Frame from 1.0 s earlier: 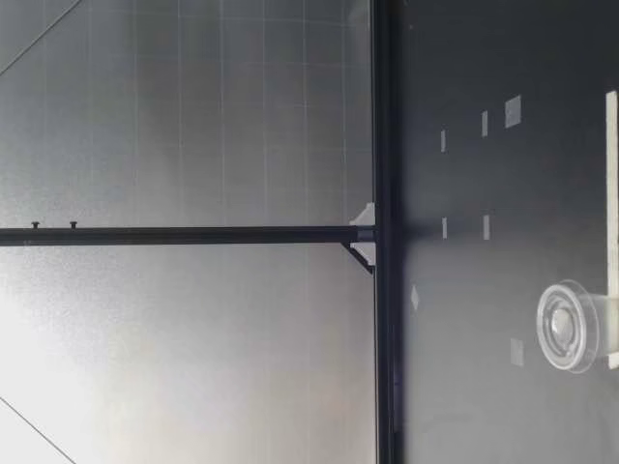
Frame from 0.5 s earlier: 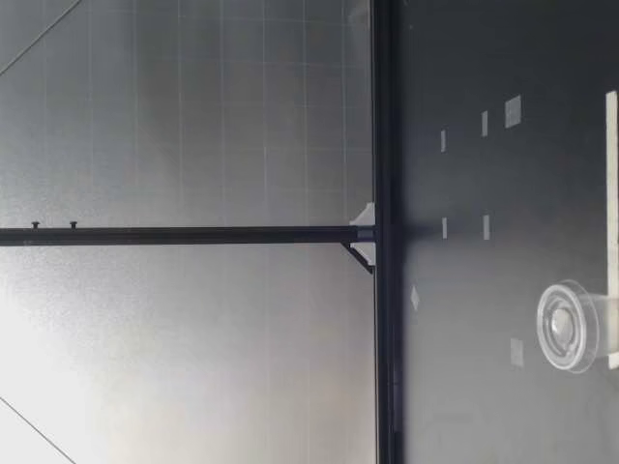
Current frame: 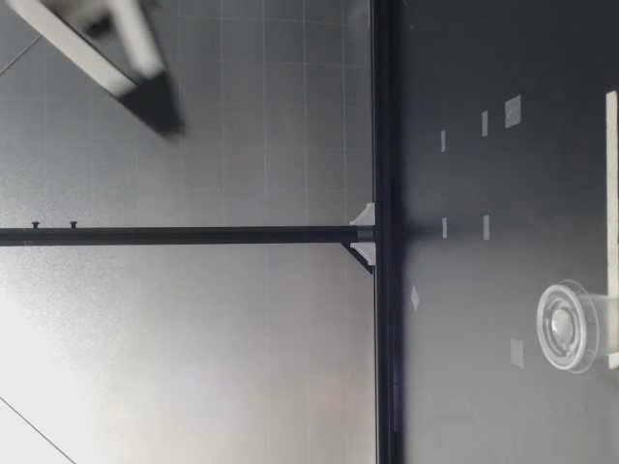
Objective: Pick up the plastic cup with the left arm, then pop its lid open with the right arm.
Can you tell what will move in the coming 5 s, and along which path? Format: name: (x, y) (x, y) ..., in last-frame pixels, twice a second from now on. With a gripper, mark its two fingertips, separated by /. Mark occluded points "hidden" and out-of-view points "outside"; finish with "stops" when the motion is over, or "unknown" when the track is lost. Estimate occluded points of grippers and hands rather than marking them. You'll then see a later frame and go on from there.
clear plastic cup with lid: (577, 326) (577, 326) (577, 326) (577, 326) (577, 326) (578, 328) (578, 334) (581, 339) (584, 342) (396, 339) (289, 335)
left gripper: outside outside (513, 427)/(549, 449) (537, 413)/(580, 433) (551, 389)/(596, 408) (560, 369)/(612, 384) (559, 360)/(617, 366) (564, 357)/(617, 358) (569, 356)/(617, 353) (386, 334)/(405, 332) (289, 326)/(303, 326)
right gripper: (174, 134)/(179, 128) (293, 189)/(297, 182) (412, 243)/(416, 236) (489, 275)/(493, 268) (526, 297)/(531, 289) (544, 301)/(549, 294) (563, 291)/(568, 283) (566, 287)/(571, 279) (566, 285)/(571, 277) (420, 204)/(425, 195) (274, 217)/(318, 221)

